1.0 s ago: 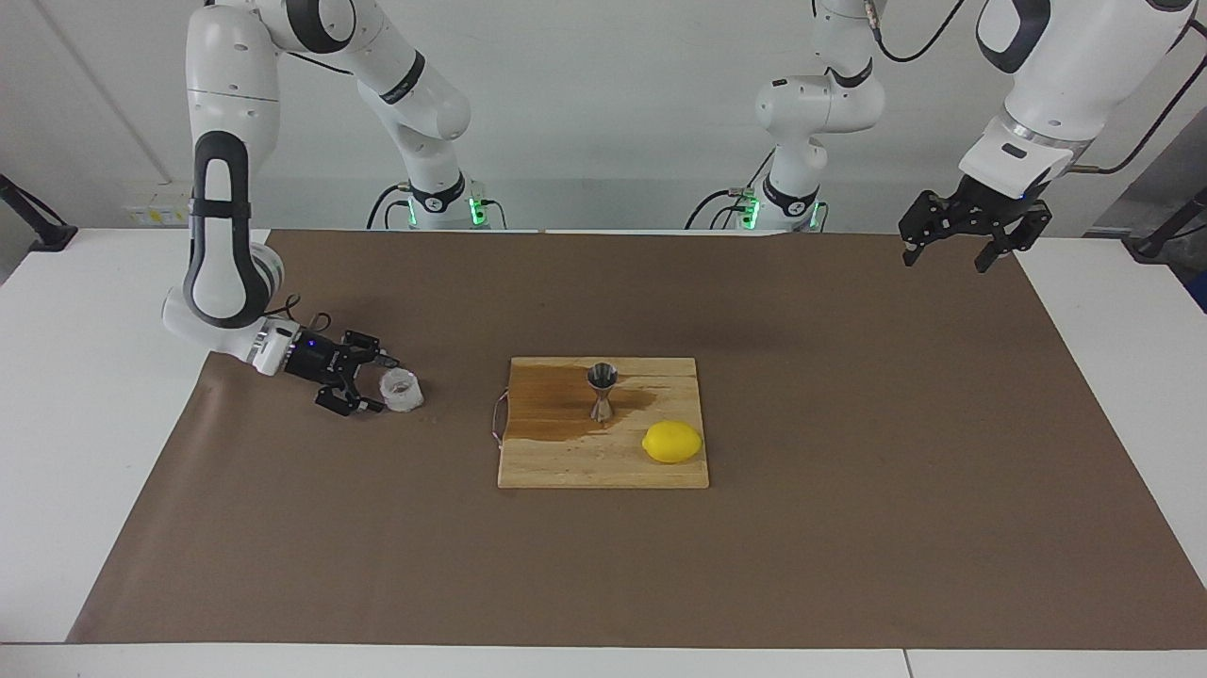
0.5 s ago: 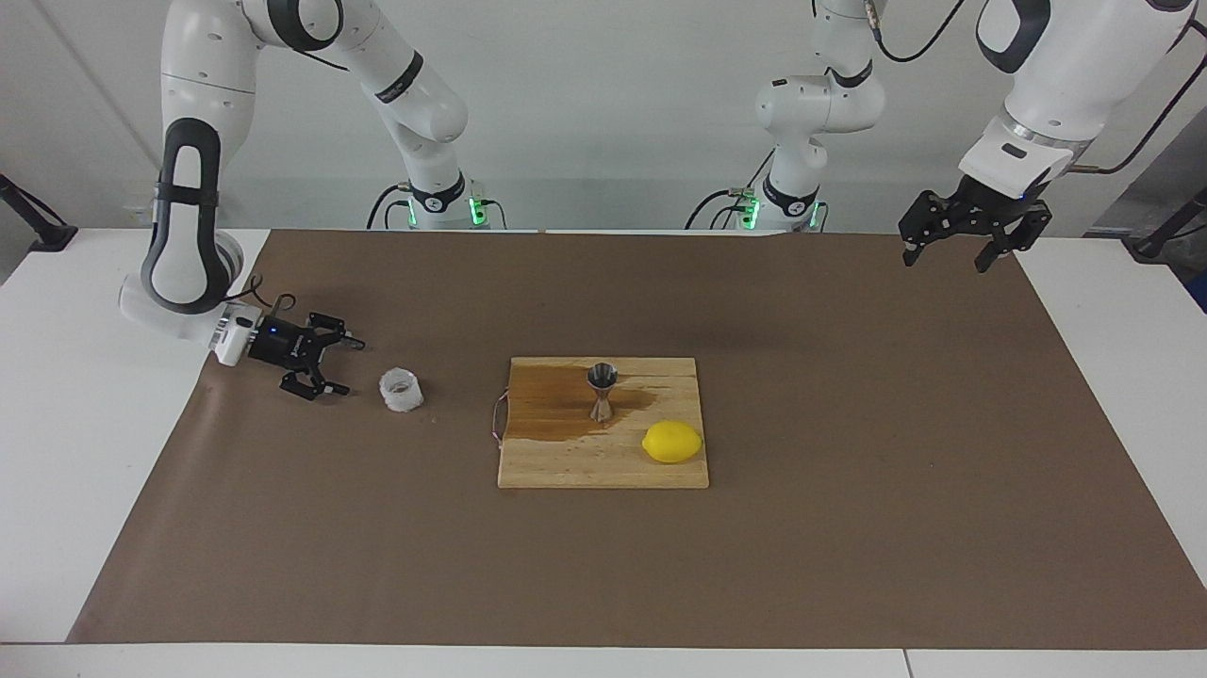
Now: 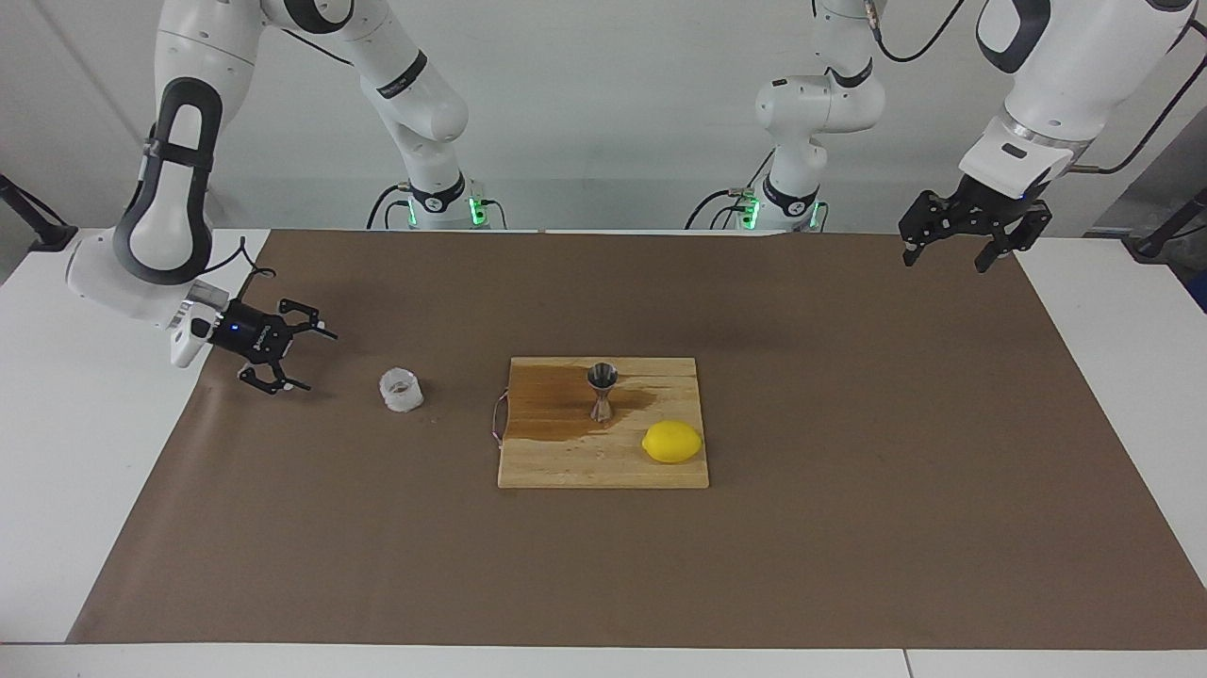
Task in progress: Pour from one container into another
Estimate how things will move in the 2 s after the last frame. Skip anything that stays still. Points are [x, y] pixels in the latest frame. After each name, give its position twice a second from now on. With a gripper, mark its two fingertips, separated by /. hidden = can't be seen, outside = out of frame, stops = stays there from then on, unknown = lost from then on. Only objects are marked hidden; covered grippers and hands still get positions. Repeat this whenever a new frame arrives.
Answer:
robot's right gripper: [310, 386]/[335, 340] [304, 371]/[336, 334] [307, 355]/[352, 333] [331, 342]/[384, 333] [351, 319]/[408, 316]

